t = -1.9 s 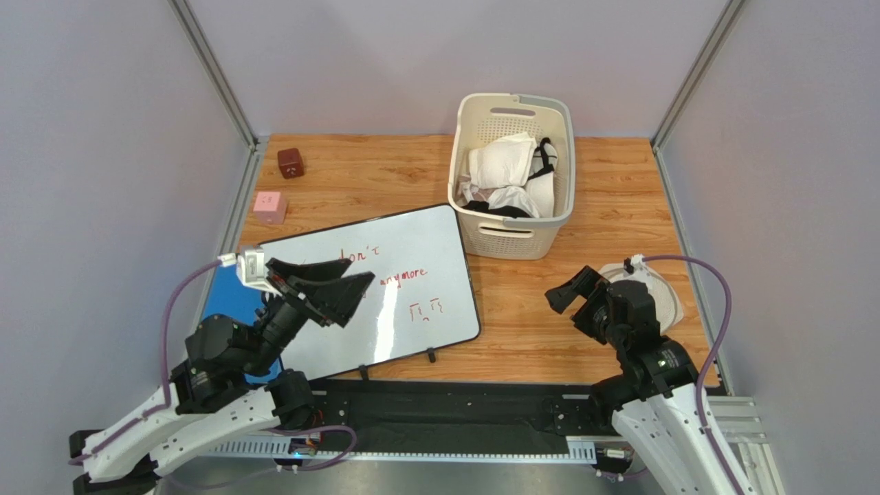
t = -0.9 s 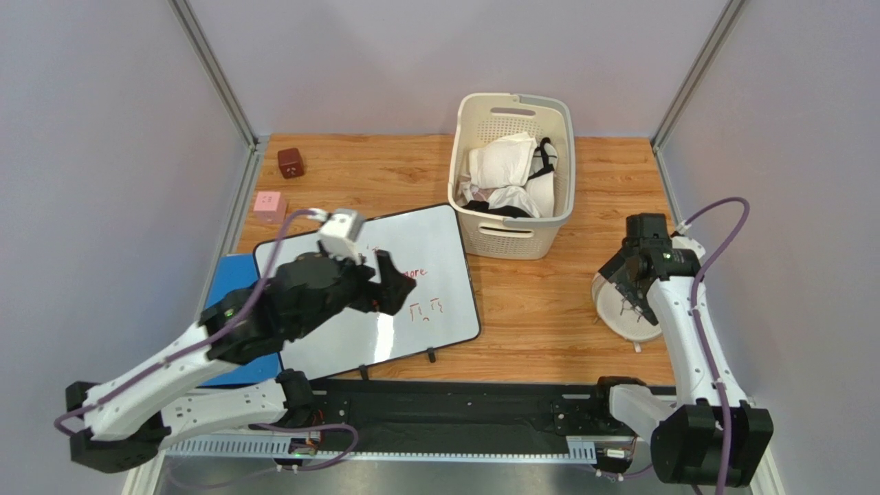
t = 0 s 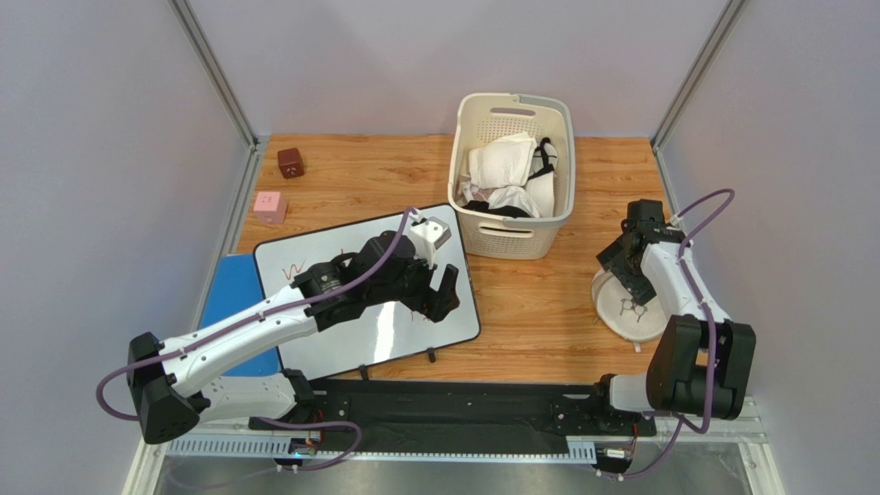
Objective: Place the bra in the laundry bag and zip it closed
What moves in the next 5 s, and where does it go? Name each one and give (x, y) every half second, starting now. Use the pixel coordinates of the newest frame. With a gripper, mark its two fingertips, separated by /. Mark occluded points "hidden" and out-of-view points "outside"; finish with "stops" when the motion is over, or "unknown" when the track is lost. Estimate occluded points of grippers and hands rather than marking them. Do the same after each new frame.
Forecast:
white mesh laundry bag: (631, 302) (635, 308) (612, 297) (547, 305) (529, 314) (531, 316) (541, 313) (560, 292) (572, 295) (565, 315) (564, 322)
robot's left gripper: (428, 283)/(458, 303) (429, 281)/(458, 301) (463, 285)/(486, 299) (507, 284)/(533, 297) (505, 286)/(533, 300) (495, 278)/(519, 290) (509, 290)/(509, 290) (535, 263)/(535, 263) (519, 282)/(519, 282) (526, 284)/(526, 284) (520, 284)/(528, 286)
robot's right gripper: (609, 270)/(635, 298) (619, 278)/(631, 294) (616, 282)/(616, 282) (584, 296)/(584, 296) (571, 309)/(571, 309) (580, 309)/(580, 309) (589, 305)/(589, 305) (617, 277)/(617, 277) (623, 294)/(623, 294) (616, 301)/(627, 337) (633, 292)/(657, 325)

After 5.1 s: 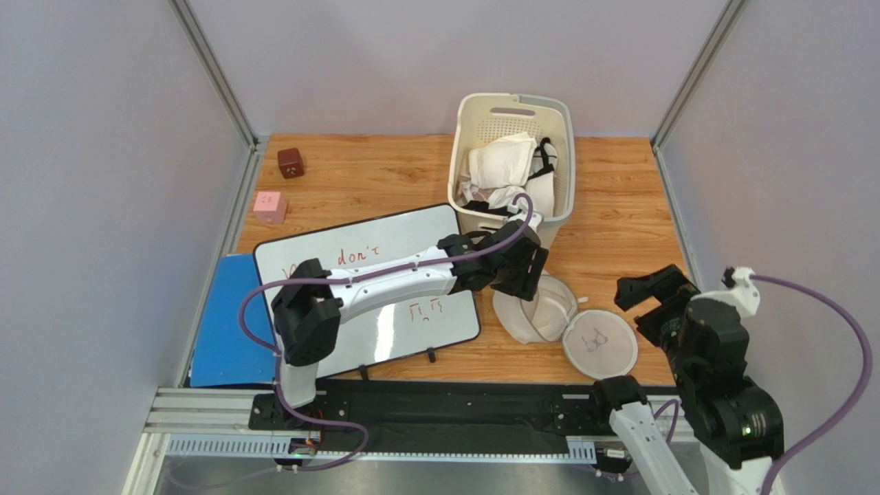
white bra: (503, 162) (503, 162) (503, 162) (501, 165) (501, 165) (503, 150) (520, 122) (604, 133) (618, 211) (608, 266) (610, 269)
robot's left gripper: (509, 281)/(536, 291) (452, 234)/(489, 249) (395, 254)/(432, 269) (392, 259)/(428, 272) (401, 262)/(437, 274) (408, 263)/(443, 273) (413, 264)/(446, 275) (416, 272)/(445, 284) (413, 280)/(440, 295) (415, 290)/(442, 306) (432, 289)/(461, 306)
robot's right gripper: (622, 279)/(654, 309) (574, 174)/(615, 190) (501, 119)/(534, 125) (500, 154)/(530, 154) (502, 156)/(513, 156) (507, 145)/(507, 145) (533, 81)/(533, 81) (644, 63)/(644, 63) (652, 203)/(652, 203) (639, 232)/(639, 232) (631, 227)/(631, 227)

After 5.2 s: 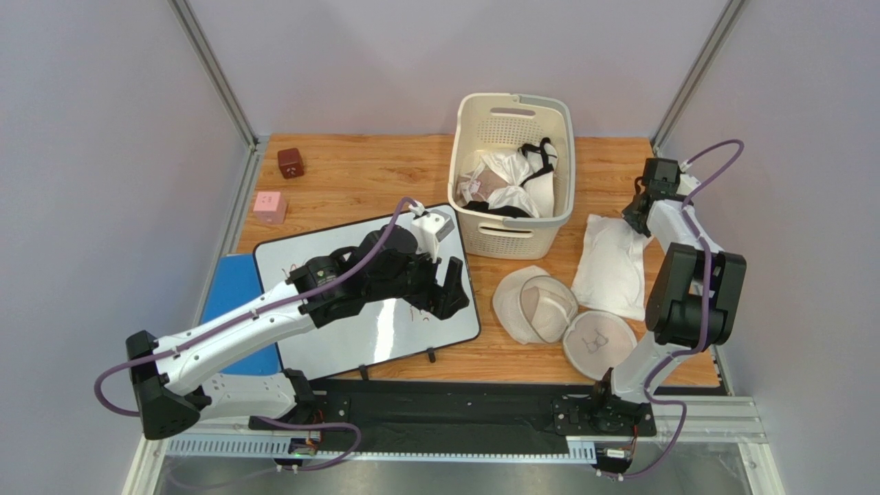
white bra: (612, 265) (612, 265) (613, 265) (613, 262) (612, 259) (612, 257) (612, 253) (614, 258) (617, 270) (623, 254) (625, 247)
robot's left gripper: (439, 284)/(468, 302) (458, 280)/(486, 297) (449, 283)/(476, 302) stops
robot's right gripper: (636, 223)/(636, 224) (623, 218)/(651, 248) (624, 284)/(640, 310) (620, 297)/(632, 321) (627, 281)/(644, 310) (622, 270)/(639, 292) (628, 279)/(628, 280) (637, 271)/(637, 271) (638, 265)/(638, 265) (641, 222)/(641, 222) (638, 212)/(638, 212)

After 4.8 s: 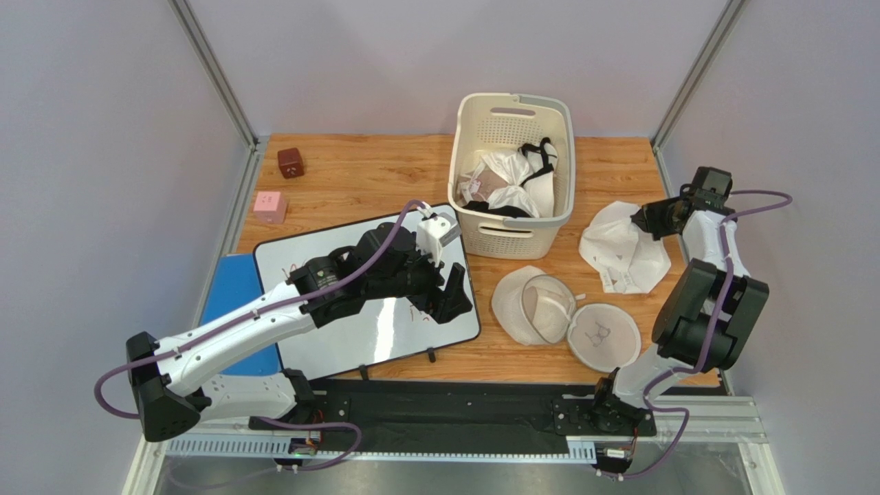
white bra: (624, 249) (628, 243) (628, 242) (628, 242) (623, 239) (602, 244) (594, 250) (591, 248) (617, 218) (598, 183) (541, 178)
robot's left gripper: (446, 284)/(471, 307) (448, 285)/(473, 307) (448, 285)/(473, 307) (446, 286)/(471, 309) (445, 283)/(469, 307) (444, 284)/(469, 308) (446, 286)/(470, 309) (451, 287)/(476, 310) (473, 264)/(500, 282) (491, 241)/(524, 243) (493, 214)/(523, 206)
robot's right gripper: (636, 217)/(636, 217) (655, 219)/(657, 222) (655, 217)/(687, 242) (640, 208)/(672, 226) (633, 215)/(653, 229) (624, 231)/(628, 238) (620, 219)/(633, 246) (616, 229)/(620, 238) (641, 209)/(641, 210) (628, 166)/(629, 166) (571, 156)/(571, 156)

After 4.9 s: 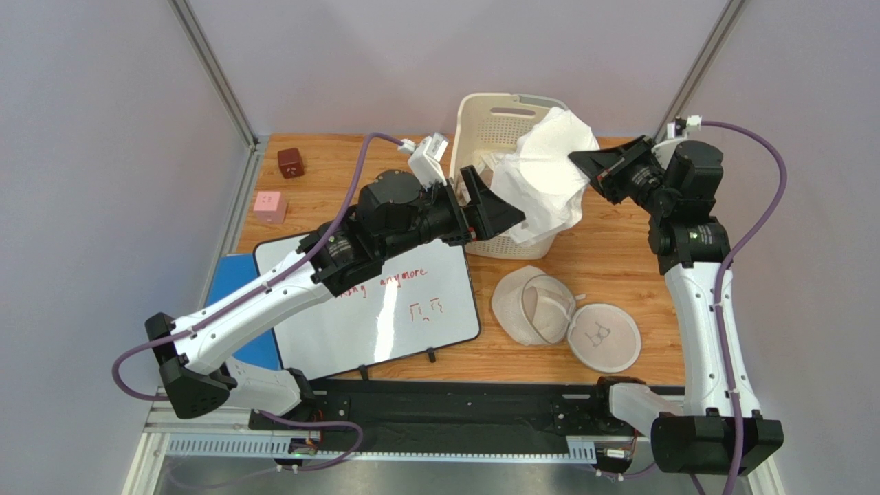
white bra: (545, 176) (531, 182) (525, 200) (512, 224) (475, 227) (451, 209) (434, 205) (439, 212) (441, 222) (444, 228) (495, 253)
robot's left gripper: (492, 221)/(522, 214) (500, 212)/(527, 200) (506, 217)/(533, 206) (512, 226)/(519, 224) (481, 226)/(481, 226) (454, 203)/(454, 203) (442, 204)/(442, 204) (448, 212)/(448, 212) (449, 221)/(449, 221) (447, 228)/(448, 228) (414, 244)/(439, 255)
robot's right gripper: (575, 157)/(575, 157) (560, 160)/(560, 161) (546, 185)/(546, 185) (521, 217)/(521, 218) (515, 253)/(534, 266) (465, 279)/(475, 286) (449, 238)/(457, 251) (449, 224)/(454, 237) (451, 227)/(454, 233) (454, 235)/(454, 235) (496, 249)/(496, 249)

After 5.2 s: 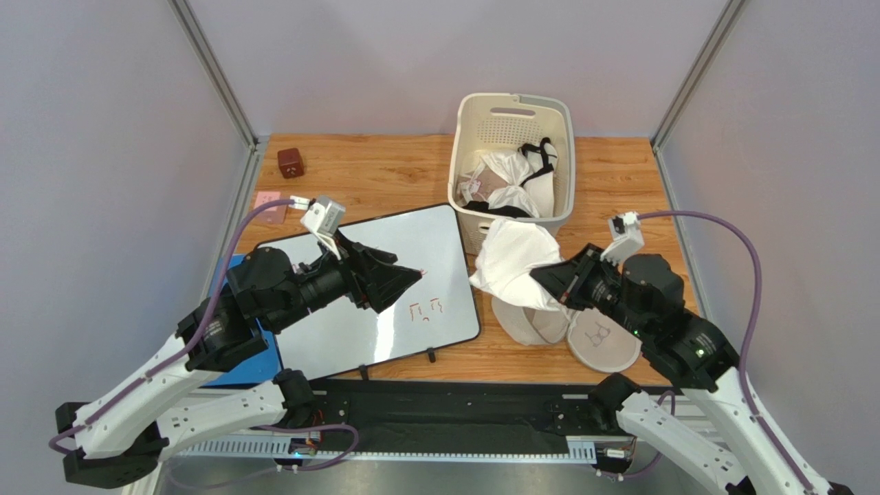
white bra: (517, 264) (601, 293) (586, 305) (567, 308) (555, 313) (550, 316) (544, 317) (538, 308) (538, 302) (539, 299) (540, 292)
robot's left gripper: (401, 258)/(423, 272) (487, 277)/(512, 289) (512, 275)/(539, 286) (517, 280)/(537, 290) (526, 284)/(527, 284) (518, 283)/(532, 290) (530, 293)/(530, 293) (540, 299)/(540, 299) (529, 292)/(545, 302) (520, 316)/(537, 322) (514, 316)/(533, 319)
robot's right gripper: (536, 272)/(537, 272) (614, 306)/(615, 307) (600, 320)/(600, 321) (577, 319)/(578, 319) (564, 323)/(564, 324) (566, 328)/(567, 328) (553, 328)/(553, 329) (539, 307)/(539, 308) (546, 308)/(546, 308) (544, 310)/(544, 311) (545, 300)/(545, 300)

